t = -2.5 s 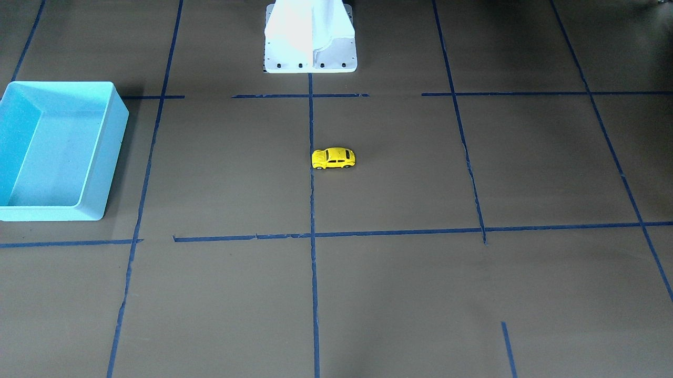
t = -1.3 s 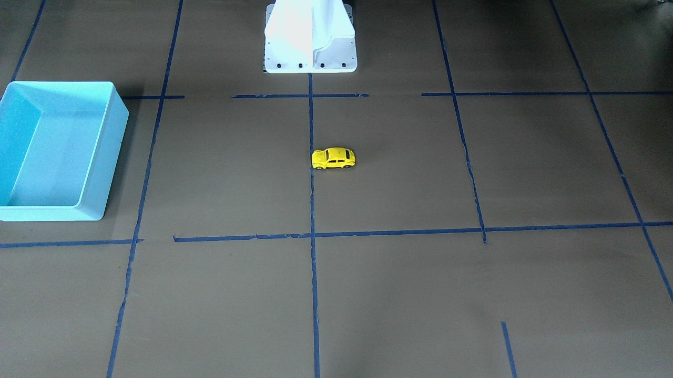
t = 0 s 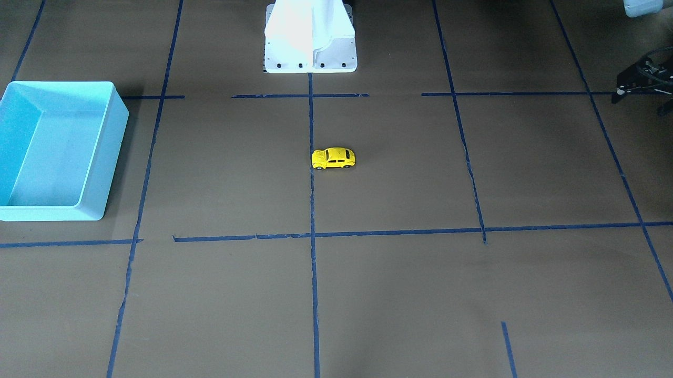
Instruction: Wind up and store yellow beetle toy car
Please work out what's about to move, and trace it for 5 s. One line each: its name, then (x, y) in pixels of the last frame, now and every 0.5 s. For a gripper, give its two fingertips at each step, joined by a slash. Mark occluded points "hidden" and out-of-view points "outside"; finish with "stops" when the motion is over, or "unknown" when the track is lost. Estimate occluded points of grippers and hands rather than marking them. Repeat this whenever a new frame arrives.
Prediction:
robot's left gripper: (632, 107)/(587, 91) (537, 112)/(502, 87) (452, 121)/(428, 93) (409, 130)/(393, 100) (386, 138)/(375, 107) (357, 159)/(348, 128) (344, 166)/(337, 135) (338, 167)/(332, 137) (335, 170)/(329, 140) (330, 173)/(325, 143) (327, 172)/(322, 143)

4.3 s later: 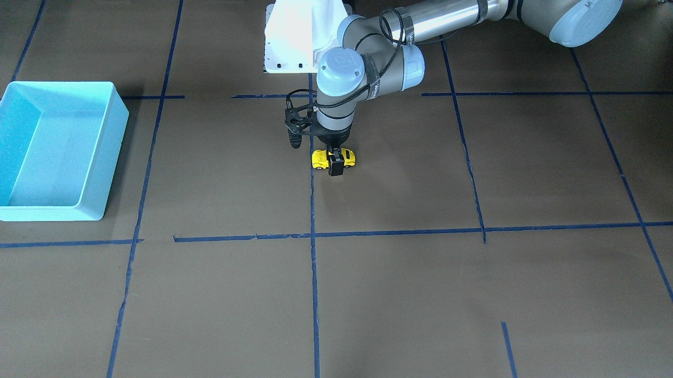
yellow beetle toy car: (333, 159) (333, 159) (333, 159) (331, 159) (329, 160) (326, 161) (335, 163) (350, 165) (375, 164) (400, 164) (353, 161)
robot's left gripper: (332, 173)/(326, 143) (328, 173)/(323, 144) (325, 170)/(321, 143) (324, 166)/(321, 149) (319, 166)/(317, 149) (315, 167)/(314, 151) (320, 170)/(319, 154) (340, 171)/(338, 155) (371, 170)/(369, 155) (406, 172)/(403, 155) (427, 179)/(419, 149)

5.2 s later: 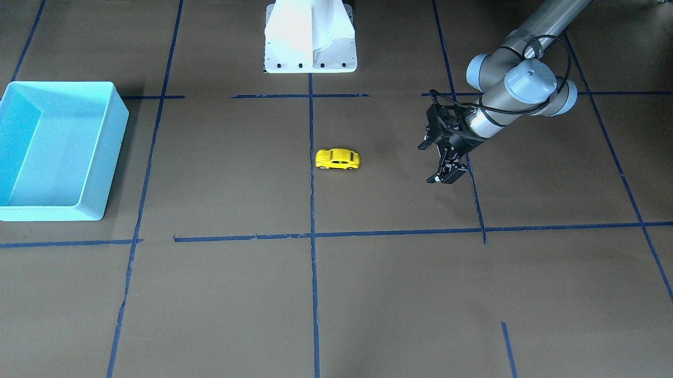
yellow beetle toy car: (338, 160) (234, 155) (183, 154) (148, 152) (148, 152) (148, 152) (148, 152) (148, 152) (148, 152) (148, 152) (132, 136)
robot's left gripper: (429, 180)/(421, 150) (445, 179)/(432, 147) (497, 181)/(477, 148) (561, 173)/(530, 146) (657, 160)/(617, 146) outside/(672, 133) outside outside outside stops
robot's right gripper: outside outside outside outside outside (41, 105)/(1, 134) (129, 116)/(109, 147) (153, 116)/(145, 146) (153, 126)/(147, 157) (152, 130)/(147, 159) (151, 141)/(148, 155)

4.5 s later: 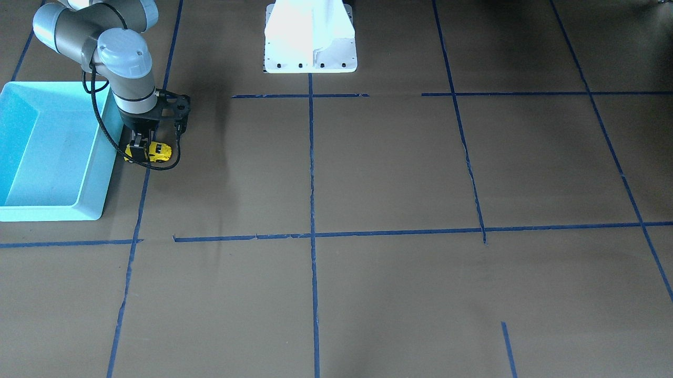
yellow beetle toy car: (148, 152) (132, 136) (115, 120) (84, 122) (58, 134) (54, 146) (55, 154) (58, 159) (62, 164) stops
robot's right gripper: (152, 130)/(147, 159) (151, 141)/(148, 155) (137, 117)/(132, 132) (84, 111)/(79, 126) (60, 128)/(54, 143) (55, 141)/(49, 156) (57, 147)/(52, 162) (63, 153)/(58, 168) (67, 149)/(61, 171) (61, 137)/(48, 169) outside

